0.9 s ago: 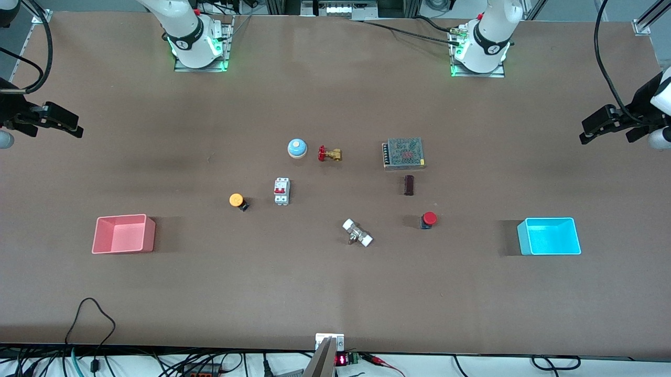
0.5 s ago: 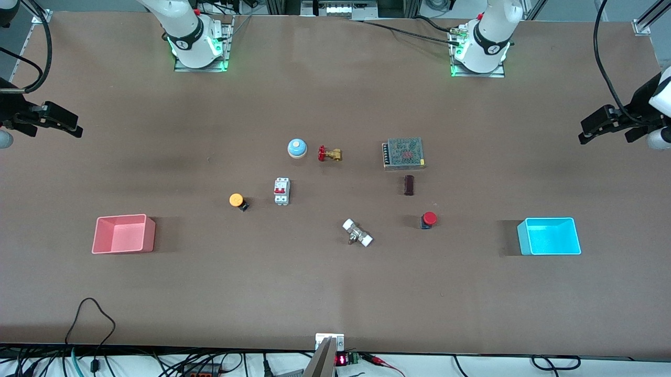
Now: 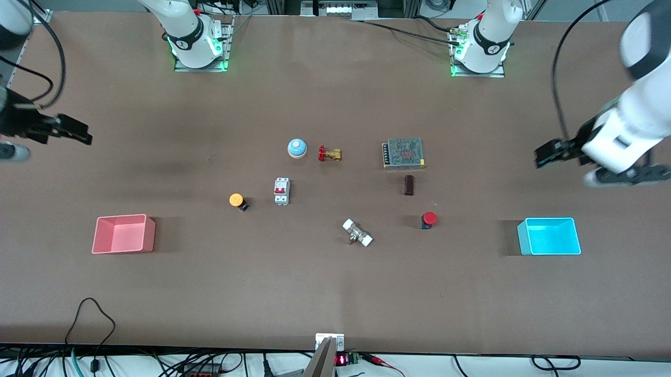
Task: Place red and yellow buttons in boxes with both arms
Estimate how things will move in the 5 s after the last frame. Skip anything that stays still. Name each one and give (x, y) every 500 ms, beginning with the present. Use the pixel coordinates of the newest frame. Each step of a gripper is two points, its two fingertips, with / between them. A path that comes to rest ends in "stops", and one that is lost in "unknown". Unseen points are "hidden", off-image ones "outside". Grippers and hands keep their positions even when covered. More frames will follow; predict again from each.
yellow push button: (239, 201) (239, 201) (239, 201) (239, 201) (239, 201) (239, 201) (239, 201) (239, 201) (239, 201) (239, 201) (214, 207)
red push button: (428, 220) (428, 220) (428, 220) (428, 220) (428, 220) (428, 220) hidden (426, 220) (448, 227) (490, 234) (516, 235)
robot's left gripper: (537, 165)/(577, 162) (482, 208)/(516, 202) (437, 228)/(466, 222) (420, 222)/(448, 215) (418, 219)/(442, 214) (418, 222)/(439, 217) (418, 221)/(436, 217) (420, 220)/(432, 217) (437, 229)/(449, 226) (479, 233)/(492, 230) (522, 237)/(535, 236)
robot's right gripper: (49, 142)/(90, 142) (127, 188)/(162, 186) (175, 196)/(207, 197) (205, 194)/(234, 201) (211, 195)/(237, 209) (216, 197)/(240, 211) (223, 195)/(246, 210) (224, 194)/(247, 209) (228, 193)/(249, 208) (233, 197)/(244, 206) (232, 205)/(242, 210)

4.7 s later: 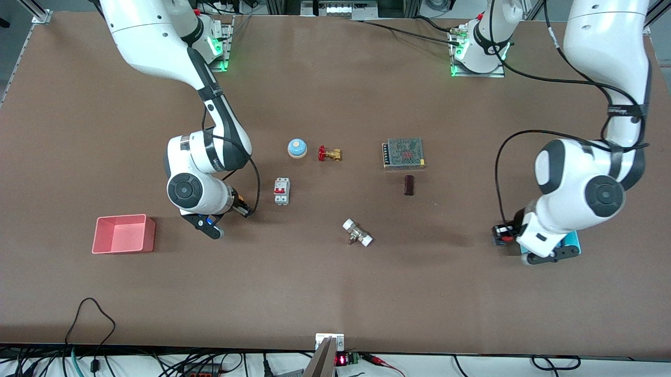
yellow push button: (239, 201) (201, 209) (164, 218) (133, 223) (118, 225) (123, 226) hidden hidden hidden (123, 229) (123, 229)
red push button: (504, 236) (522, 234) (540, 232) (548, 233) (541, 234) stops
robot's left gripper: (495, 235)/(508, 233) (534, 237)/(548, 236) (551, 233)/(565, 232) (542, 233)/(555, 232) (537, 235)/(553, 234) (543, 248)/(571, 248) (532, 240)/(564, 239) (554, 214)/(590, 213) (569, 181)/(610, 180) (583, 165)/(626, 164) (575, 156)/(619, 156)
robot's right gripper: (234, 200)/(243, 206) (221, 205)/(232, 208) (164, 216)/(176, 216) (123, 224)/(136, 224) (107, 227)/(119, 227) (113, 228)/(125, 227) (117, 229)/(129, 228) (117, 231)/(133, 231) (105, 235)/(135, 235) (75, 226)/(109, 225) (59, 192)/(97, 188)

